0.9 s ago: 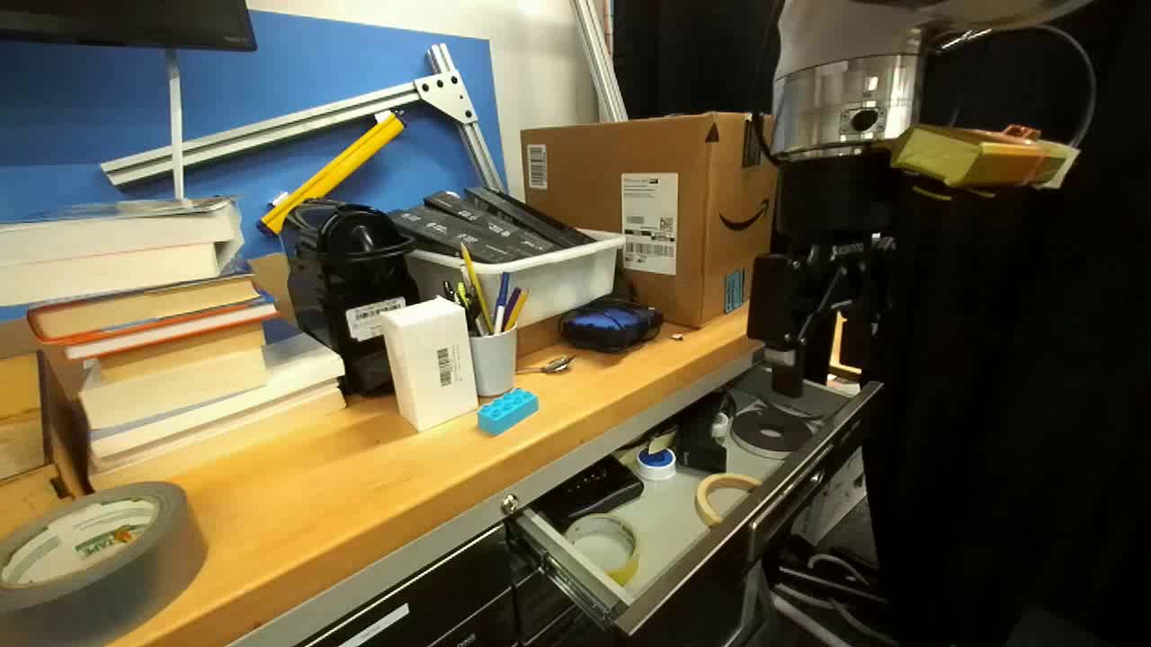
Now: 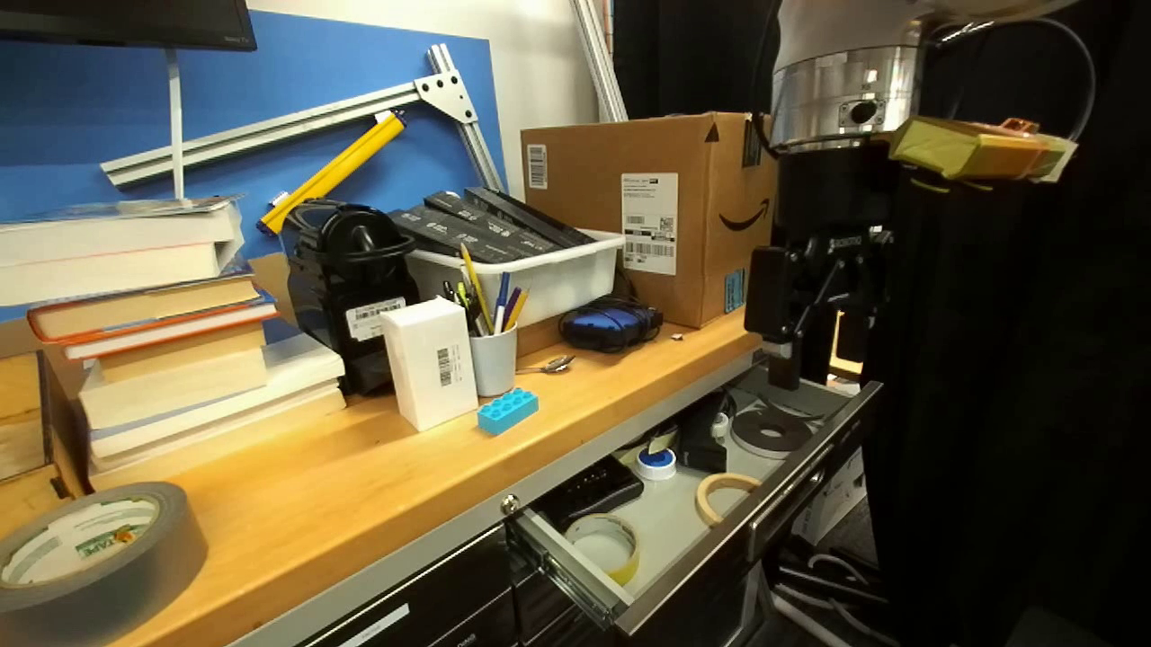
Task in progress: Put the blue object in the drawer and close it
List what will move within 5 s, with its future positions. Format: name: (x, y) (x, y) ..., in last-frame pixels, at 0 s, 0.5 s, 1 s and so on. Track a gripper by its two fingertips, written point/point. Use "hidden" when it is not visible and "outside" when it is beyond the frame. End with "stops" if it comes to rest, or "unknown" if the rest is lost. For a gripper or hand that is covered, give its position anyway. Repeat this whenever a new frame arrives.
blue toy brick: (507, 412) (507, 412) (507, 412) (507, 412) (507, 412) (508, 412) (509, 412) (520, 412) (551, 413) (620, 434) (661, 457)
gripper: (850, 359)/(788, 385) (827, 372)/(767, 400) (701, 379)/(638, 407) (612, 381)/(545, 406) (562, 391)/(494, 410) (544, 382)/(478, 403) (548, 393)/(485, 417) (540, 396)/(486, 418) (545, 393)/(499, 412) (640, 421)/(593, 444) (683, 451)/(635, 468)

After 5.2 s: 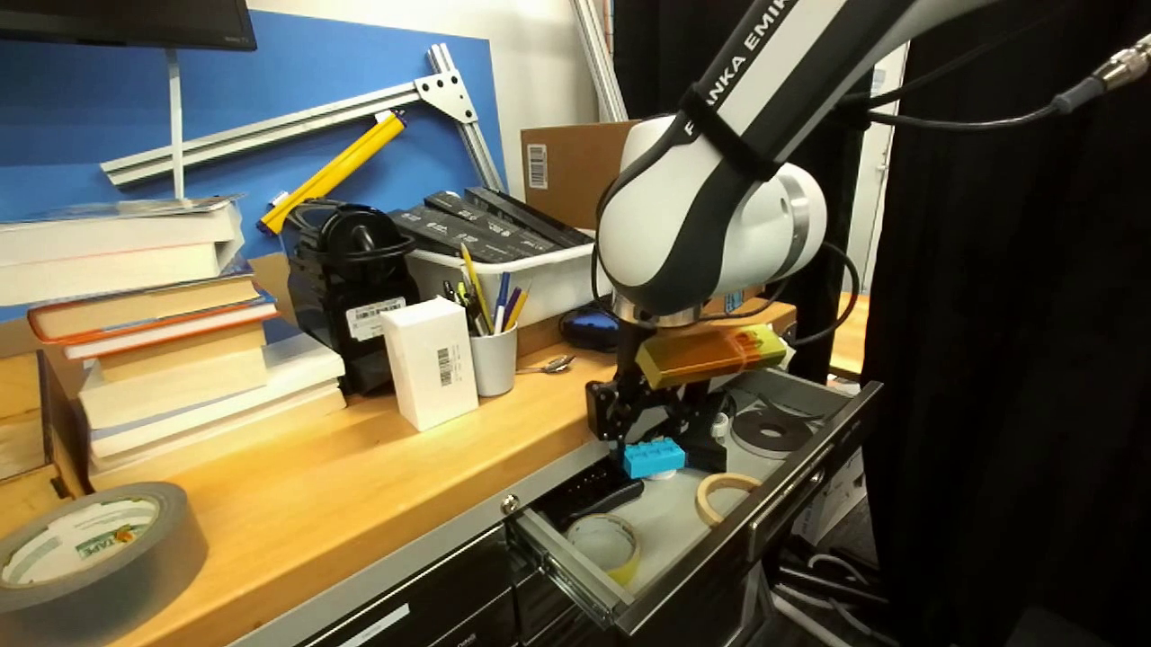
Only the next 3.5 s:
blue toy brick: (653, 458) (650, 512) (649, 516) (649, 516) hidden hidden hidden hidden
grey drawer with black front: (694, 492) (694, 492) (694, 492) (692, 492) (660, 480) (628, 468) (620, 464) (614, 460)
gripper: (667, 450)/(620, 463) (678, 451)/(614, 470) (787, 477)/(722, 503) (860, 545)/(803, 580) (804, 564)/(739, 589) (693, 507)/(626, 516) (662, 494)/(595, 498) (674, 470)/(604, 486)

